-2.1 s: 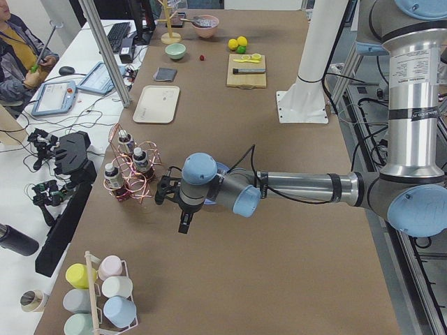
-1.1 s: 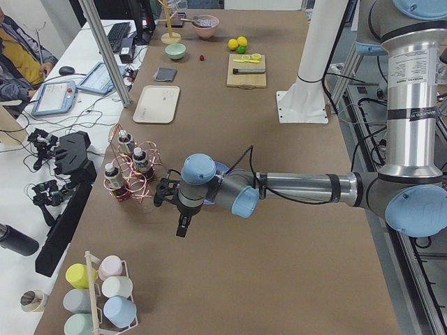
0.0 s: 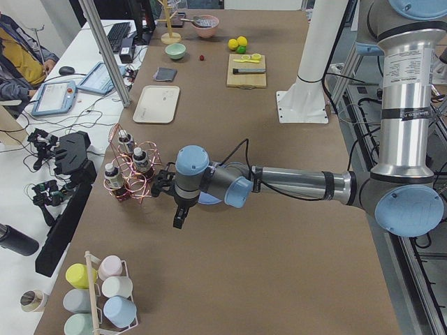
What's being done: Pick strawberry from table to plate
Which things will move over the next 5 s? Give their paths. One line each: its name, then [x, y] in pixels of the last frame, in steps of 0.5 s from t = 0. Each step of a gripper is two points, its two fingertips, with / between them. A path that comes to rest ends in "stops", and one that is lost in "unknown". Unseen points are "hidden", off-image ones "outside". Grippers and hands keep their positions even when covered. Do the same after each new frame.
blue plate: [210, 183] [210, 183] [210, 183] [210, 183] [210, 183] [210, 183] [210, 183] [208, 177] [203, 157] [198, 137] [202, 114]
robot's left gripper: [179, 225]/[188, 203] [180, 225]/[188, 203] [180, 224]/[188, 203] [180, 218]/[189, 198] [184, 211]/[193, 191] [192, 195]/[198, 178] [194, 204]/[199, 188] [196, 208]/[200, 195] [200, 199]/[200, 198] [193, 160]/[193, 159] [202, 127]/[202, 126]
robot's right gripper: [219, 6]/[215, 0] [219, 6]/[216, 0] [219, 6]/[215, 0] [218, 6]/outside [217, 7]/[213, 1] [215, 15]/[211, 9] [213, 23]/[210, 18] [213, 25]/[210, 19] [212, 25]/[209, 19] [208, 36]/[206, 31] [202, 49]/[200, 43]

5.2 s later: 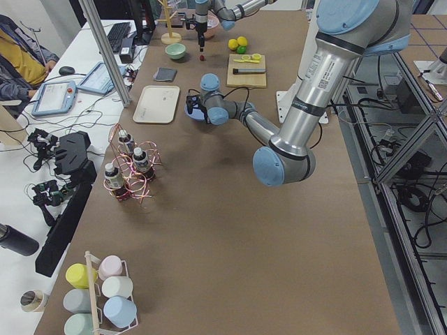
blue plate: [205, 107] [210, 104] [216, 102] stops
red strawberry: [202, 58] [202, 58] [202, 58] [208, 70] [216, 85] [221, 93] [223, 95] stops
robot's left gripper: [206, 122]/[206, 121] [217, 115]/[217, 114] [220, 113]/[219, 110] [214, 119]/[213, 105] [199, 141]/[201, 125] [195, 153]/[198, 137] [194, 151]/[198, 135] [189, 150]/[192, 132] [187, 172]/[192, 152] [194, 202]/[200, 180] [196, 207]/[202, 185]
robot's right gripper: [201, 53]/[199, 46] [202, 61]/[200, 54] [201, 62]/[200, 59] [201, 65]/[200, 63] [214, 85]/[214, 82] [221, 101]/[221, 98] [219, 101]/[219, 95] [203, 71]/[204, 65] [199, 31]/[198, 26] [210, 9]/[207, 4] [216, 6]/[213, 1]

